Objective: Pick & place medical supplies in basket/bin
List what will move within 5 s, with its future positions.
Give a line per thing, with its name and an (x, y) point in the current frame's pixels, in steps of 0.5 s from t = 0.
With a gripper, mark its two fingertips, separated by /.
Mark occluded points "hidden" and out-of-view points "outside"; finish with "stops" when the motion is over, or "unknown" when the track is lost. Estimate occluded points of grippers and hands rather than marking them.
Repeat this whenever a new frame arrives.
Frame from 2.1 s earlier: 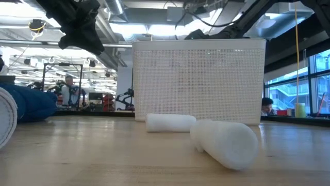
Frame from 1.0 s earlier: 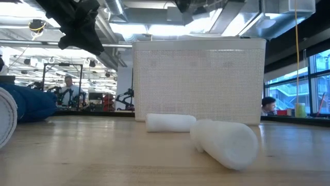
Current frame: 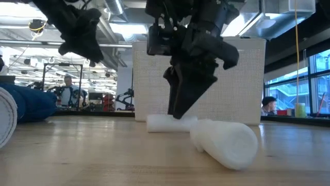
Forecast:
small white gauze roll: (172, 123) (172, 123) (173, 123) (171, 102) (170, 68) (169, 34) hidden hidden hidden hidden hidden
robot's left gripper: (100, 61)/(102, 59) (96, 77)/(99, 74) (120, 42)/(120, 37) outside outside (10, 21)/(4, 16) outside outside outside outside outside
robot's right gripper: (174, 107)/(170, 108) (175, 110)/(167, 110) (176, 122)/(171, 120) (177, 110)/(176, 110) (144, 33)/(144, 35) (167, 29)/(168, 30) (174, 65)/(175, 66) (175, 89)/(176, 89) (169, 89)/(171, 90) stops

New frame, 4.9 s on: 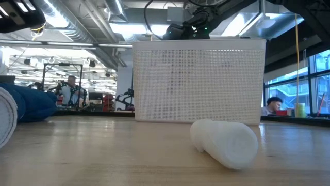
large white bandage roll: (3, 117) (3, 117) (3, 117) (3, 117) (3, 117) (18, 72) (33, 28) hidden (155, 8) hidden hidden
robot's left gripper: outside (6, 22)/outside outside (7, 34)/outside outside outside (0, 64)/outside outside outside (176, 36)/(178, 33) (175, 66)/(177, 64)
robot's right gripper: (167, 87)/(171, 90) (169, 88)/(172, 91) (168, 78)/(172, 82) (160, 30)/(164, 38) outside/(156, 1) outside/(169, 0) (178, 15)/(180, 29) (212, 6)/(215, 25) outside/(214, 2) outside/(212, 11) outside/(216, 13)

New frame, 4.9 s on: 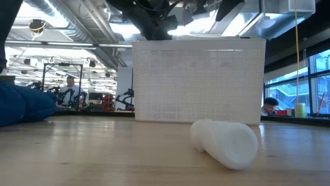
white perforated plastic basket: (199, 81) (199, 81) (199, 80) (198, 80) (193, 81) (188, 80) (186, 80) (184, 80) stops
robot's left gripper: (175, 63)/(176, 61) (174, 67)/(175, 65) (175, 67)/(176, 63) (170, 69)/(172, 65) (168, 79)/(169, 78) (165, 93)/(164, 95) (162, 96)/(160, 98) (162, 94)/(162, 97) (161, 95)/(160, 98) (161, 75)/(160, 80) (167, 36)/(169, 32)
robot's right gripper: outside/(216, 13) (203, 2)/(220, 14) (205, 3)/(222, 14) outside/(215, 11) outside/(212, 9) outside/(212, 9) outside/(219, 8) outside/(219, 8) outside/(219, 8) outside/(221, 8) outside/(213, 7)

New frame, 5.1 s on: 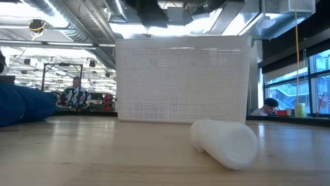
small white gauze roll: (225, 143) (225, 143) (225, 143) (199, 127) (187, 110) hidden hidden hidden hidden hidden hidden
robot's left gripper: (166, 26)/(167, 19) outside outside outside outside outside outside outside outside outside outside
robot's right gripper: outside/(207, 4) outside (205, 80)/(234, 94) (207, 133)/(235, 137) outside (157, 8)/(159, 10) (157, 66)/(158, 67) (154, 92)/(155, 92) (153, 92)/(158, 96) (151, 49)/(157, 56) outside

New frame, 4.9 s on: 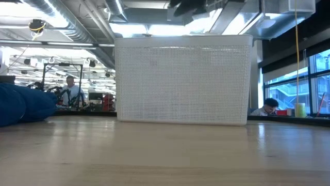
robot's left gripper: outside outside (77, 19)/(73, 3) (84, 37)/(83, 24) (91, 46)/(91, 35) (92, 53)/(93, 43) (92, 55)/(94, 44) stops
robot's right gripper: (169, 3)/(174, 12) outside outside/(240, 0) outside/(251, 2) outside/(252, 6) outside/(250, 8) outside (259, 3)/(255, 17) (262, 20)/(258, 31) (262, 35)/(258, 44) (262, 35)/(258, 45)

